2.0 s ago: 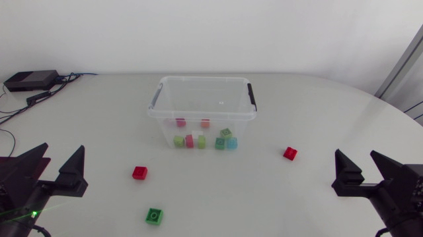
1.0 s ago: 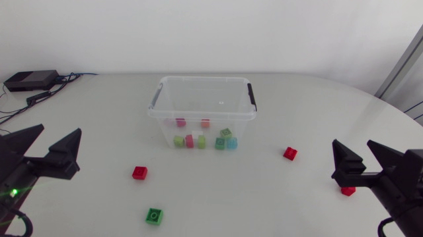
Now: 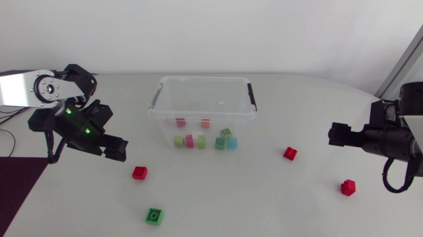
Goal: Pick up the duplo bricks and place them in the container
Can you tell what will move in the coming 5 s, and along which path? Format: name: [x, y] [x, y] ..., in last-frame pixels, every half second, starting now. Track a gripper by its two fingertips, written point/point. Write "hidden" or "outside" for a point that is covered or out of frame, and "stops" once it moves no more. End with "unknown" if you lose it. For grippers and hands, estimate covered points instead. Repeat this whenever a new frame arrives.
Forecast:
red duplo brick: [139, 173] [139, 173] [139, 173] [136, 172] [129, 167] [139, 78] [178, 98] [194, 122] stops
red duplo brick: [290, 153] [290, 153] [290, 153] [290, 153] [290, 153] [290, 153] [290, 153] [290, 153] [291, 159] [299, 149] [301, 145]
robot's left gripper: [103, 157]/[127, 164] [126, 173]/[150, 176] [130, 175]/[147, 178] [134, 173]/[146, 175] [128, 174]/[139, 176] [136, 79]/[148, 80] [170, 89]/[188, 92] [119, 119]/[149, 126] [132, 192]/[156, 205] [135, 213]/[159, 225] [141, 218]/[161, 226]
robot's right gripper: [324, 136]/[356, 141] [318, 138]/[348, 142] [311, 140]/[340, 144] [308, 142]/[337, 145] [307, 143]/[336, 145] [300, 154]/[326, 148] [290, 161]/[308, 150] [285, 162]/[298, 149] [285, 163]/[289, 158] [295, 155]/[301, 149] [295, 151]/[300, 145]

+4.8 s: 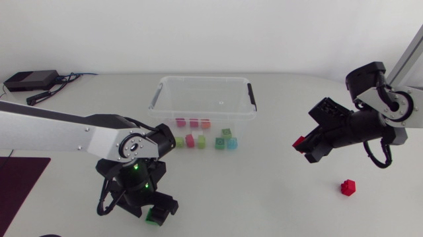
robot's left gripper: [138, 218]/[161, 228] [143, 213]/[161, 219] [140, 209]/[158, 212] [146, 214]/[163, 219] [146, 216]/[162, 222] [141, 214]/[164, 225] [140, 215]/[166, 224] [141, 222]/[167, 232] [150, 207]/[170, 234] [146, 206]/outside [150, 205]/outside

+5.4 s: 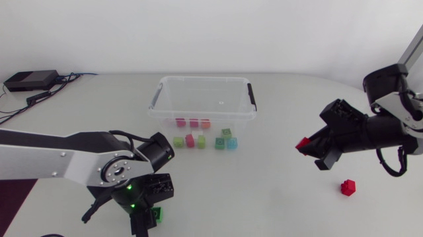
red duplo brick: [305, 146] [271, 106] [235, 113] [230, 122] stops
green duplo brick: [155, 215] [155, 214] [155, 214] [155, 213] [156, 194] [167, 133] hidden [176, 127] stops
robot's left gripper: [147, 211]/[149, 227] [145, 177]/[148, 192] [145, 188]/[149, 222] [152, 195]/[153, 229] [153, 211]/[153, 222] [171, 107]/[177, 117] [178, 83]/[186, 88] [151, 70]/[174, 79] [98, 62]/[130, 70] [70, 81]/[107, 88] [62, 104]/[100, 110]
robot's right gripper: [297, 152]/[303, 145] [257, 106]/[264, 99] [224, 99]/[238, 86] [248, 110]/[269, 89] [284, 150]/[304, 129] [291, 170]/[310, 151] [293, 180]/[312, 161] [310, 170]/[332, 155] [340, 170]/[365, 163] [340, 172]/[368, 180] [331, 176]/[355, 186]

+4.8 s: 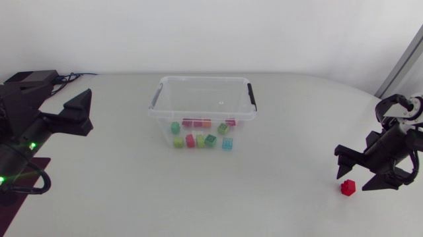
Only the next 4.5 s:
red duplo brick: [348, 188] [348, 188] [344, 175] [339, 156] hidden hidden [217, 136] stops
robot's left gripper: [56, 89]/[96, 96] [59, 111]/[98, 116] [47, 124]/[88, 128] [41, 138]/[82, 141] [49, 145]/[88, 149] [42, 146]/[82, 148] [37, 146]/[78, 148] [36, 147]/[77, 148] [45, 146]/[84, 148] [53, 146]/[90, 148]
robot's right gripper: [333, 179]/[360, 191] [334, 188]/[352, 195] [343, 179]/[352, 182] [312, 132]/[322, 132] [258, 77]/[268, 76] [216, 95]/[224, 92] [249, 62]/[286, 54] [348, 80]/[397, 76] [342, 123]/[385, 120] [331, 147]/[367, 146]

